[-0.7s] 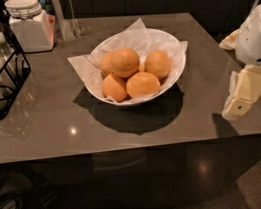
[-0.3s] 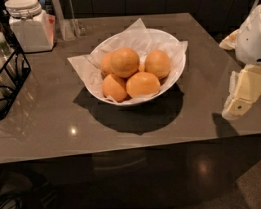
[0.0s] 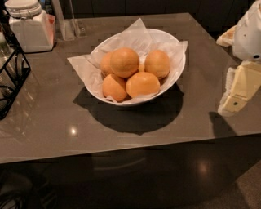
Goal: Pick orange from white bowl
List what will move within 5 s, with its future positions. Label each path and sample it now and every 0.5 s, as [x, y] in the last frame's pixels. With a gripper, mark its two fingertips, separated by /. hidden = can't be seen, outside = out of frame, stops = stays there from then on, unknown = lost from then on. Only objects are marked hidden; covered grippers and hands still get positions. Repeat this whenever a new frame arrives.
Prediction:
robot gripper: [223, 112]/[218, 42] [191, 93]/[184, 33] [163, 77]/[151, 23] [163, 78]/[154, 25] [156, 79]/[149, 30] [147, 81]/[140, 37] [138, 83]/[130, 44] [131, 83]/[126, 46] [124, 83]/[121, 47] [121, 79]/[121, 48] [119, 76]/[120, 48]

